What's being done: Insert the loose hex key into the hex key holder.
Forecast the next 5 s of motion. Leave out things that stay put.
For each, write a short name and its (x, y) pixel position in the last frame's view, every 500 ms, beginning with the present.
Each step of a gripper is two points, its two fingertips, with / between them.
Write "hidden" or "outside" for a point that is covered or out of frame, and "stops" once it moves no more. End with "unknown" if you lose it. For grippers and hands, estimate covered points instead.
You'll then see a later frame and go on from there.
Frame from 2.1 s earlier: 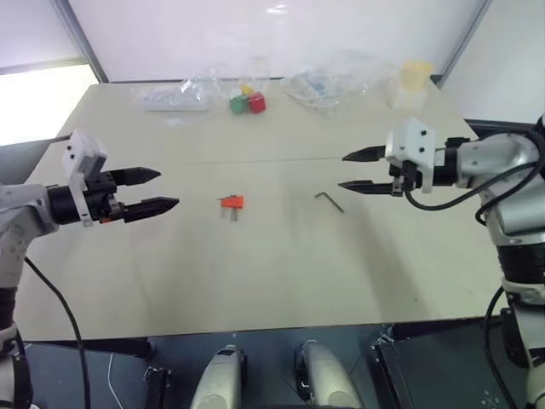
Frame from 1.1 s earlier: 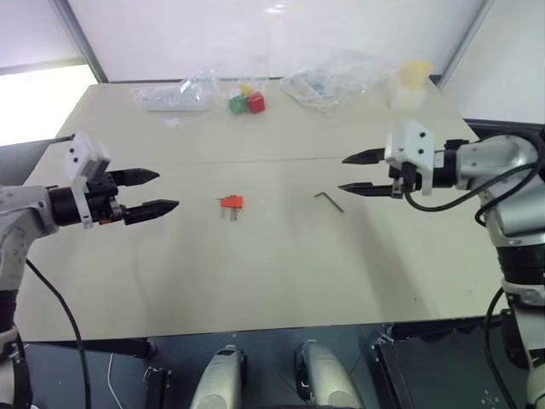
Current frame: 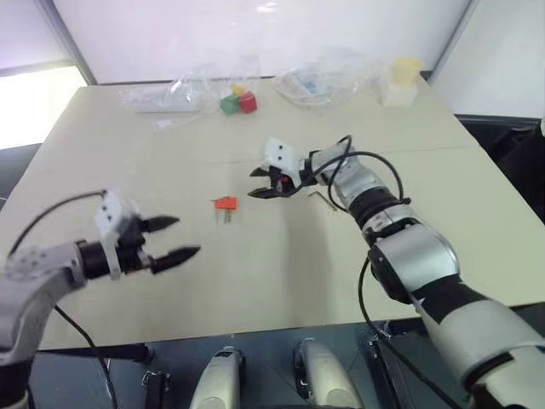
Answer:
left gripper: (180, 219)/(201, 247) (175, 242)/(198, 267) (175, 245)/(199, 270) (175, 248)/(201, 273) (175, 249)/(200, 274) (175, 249)/(200, 274) (174, 249)/(200, 275) (175, 249)/(200, 275) (177, 249)/(202, 275) stops
right gripper: (249, 176)/(247, 194) (243, 182)/(240, 200) (238, 189)/(234, 205) (237, 192)/(232, 206) (235, 196)/(230, 210) (234, 198)/(229, 212) (231, 198)/(226, 212) (228, 200)/(221, 214) (229, 200)/(222, 213) (232, 199)/(227, 209) (228, 203)/(222, 216)

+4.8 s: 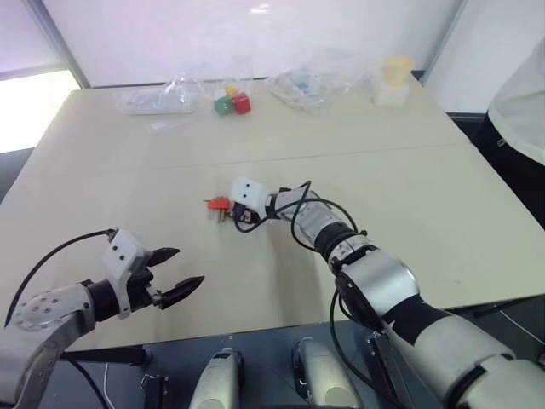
orange hex key holder: (219, 206) (214, 208) (216, 206) (215, 206) (213, 206) (213, 206) (212, 206) (212, 206) (210, 206) (209, 205) (216, 192)
left gripper: (181, 250)/(205, 276) (181, 251)/(205, 278) (182, 250)/(207, 276) (182, 251)/(207, 277) (183, 253)/(207, 279) (185, 254)/(209, 281) (187, 256)/(211, 283) (187, 256)/(211, 283) (187, 255)/(212, 282) (187, 254)/(212, 281) (194, 227)/(217, 252)
right gripper: (231, 202)/(225, 214) (222, 204)/(215, 219) (227, 199)/(220, 212) (226, 200)/(218, 213) (223, 202)/(215, 216) (222, 203)/(215, 214) (220, 203)/(215, 212) (219, 204)/(214, 211) (218, 203)/(214, 211) (217, 203)/(213, 211) (225, 187)/(223, 197)

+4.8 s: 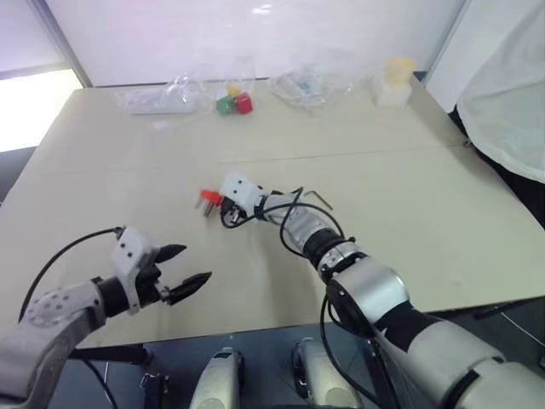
orange hex key holder: (210, 199) (225, 180) (232, 169) (229, 172) (231, 172) (233, 173) (234, 175) (234, 174) (233, 168) stops
left gripper: (187, 246)/(212, 272) (205, 198)/(225, 222) (219, 167)/(234, 188) (225, 161)/(237, 179) (223, 159)/(235, 177) (226, 161)/(234, 173) (232, 168)/(234, 171) (233, 170)/(237, 176) (234, 167)/(240, 176) (235, 165)/(241, 172) (238, 166)/(241, 170)
right gripper: (220, 197)/(215, 205) (234, 172)/(234, 185) (240, 158)/(244, 174) (238, 160)/(242, 177) (238, 161)/(243, 178) (240, 161)/(245, 178) (240, 162)/(245, 179) (241, 161)/(245, 178) (242, 155)/(245, 174) stops

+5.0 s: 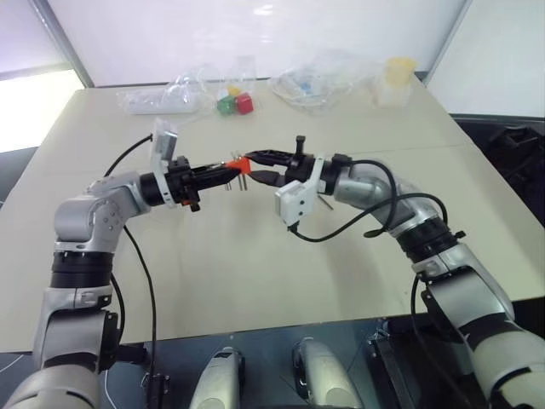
orange hex key holder: (236, 168) (233, 173) (231, 178) (229, 182) (229, 184) (226, 187) (229, 183) (236, 169) (239, 161) stops
dark L-shaped hex key: (318, 198) (319, 198) (321, 198) (321, 198) (318, 198) (318, 196) (284, 147) (256, 111) (243, 114) (239, 124) (241, 124)
left gripper: (238, 166)/(241, 170) (234, 171)/(238, 176) (231, 175)/(235, 181) (228, 180)/(232, 186) (228, 182)/(232, 189) (225, 185)/(230, 192) (229, 181)/(234, 187) (236, 167)/(240, 173) (238, 159)/(243, 164) stops
right gripper: (244, 154)/(246, 174) (271, 161)/(268, 182) (297, 168)/(289, 190) (317, 174)/(307, 198) (313, 181)/(308, 204) (311, 189)/(310, 196) (281, 137)/(280, 141) (256, 98)/(253, 103) (243, 100)/(240, 105) (238, 110)/(235, 115) (240, 110)/(237, 116)

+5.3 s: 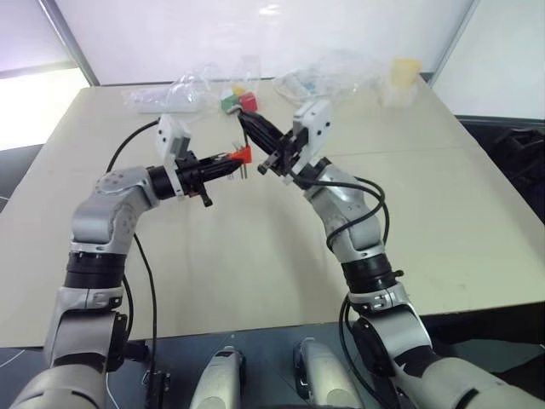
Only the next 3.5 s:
orange hex key holder: (240, 158) (239, 155) (239, 155) (242, 162) (226, 207) (206, 222) (198, 226) (199, 224)
dark L-shaped hex key: (242, 123) (242, 123) (246, 152) (249, 160) (232, 208) (210, 221) stops
left gripper: (239, 156)/(244, 161) (239, 153)/(244, 158) (239, 153)/(244, 158) (241, 158)/(245, 164) (226, 204)/(229, 208) (206, 218)/(209, 221) (179, 208)/(195, 211) (150, 188)/(174, 201)
right gripper: (241, 110)/(238, 115) (241, 110)/(238, 115) (248, 110)/(223, 129) (259, 129)/(238, 148) (264, 138)/(245, 156) (265, 143)/(245, 161) (271, 163)/(257, 185) (280, 192)/(274, 220)

